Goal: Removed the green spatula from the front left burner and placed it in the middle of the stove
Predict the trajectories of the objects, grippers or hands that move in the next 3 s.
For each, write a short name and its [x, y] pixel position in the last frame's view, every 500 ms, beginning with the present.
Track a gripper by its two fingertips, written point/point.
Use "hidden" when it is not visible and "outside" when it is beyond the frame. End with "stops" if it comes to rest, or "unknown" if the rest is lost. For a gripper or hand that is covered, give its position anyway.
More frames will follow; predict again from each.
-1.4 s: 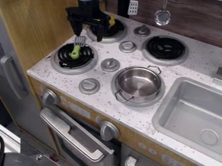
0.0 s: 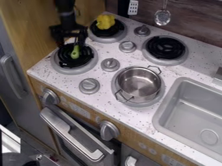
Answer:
green-handled spatula: [78, 47] [75, 47] [75, 47] [92, 44] [105, 46] [107, 50] [107, 53]
black robot gripper: [61, 47]/[82, 47] [64, 54]/[81, 53] [69, 55]/[79, 54] [87, 52]/[97, 53] [99, 54]/[109, 56] [100, 58]/[111, 60] [98, 62]/[113, 65]

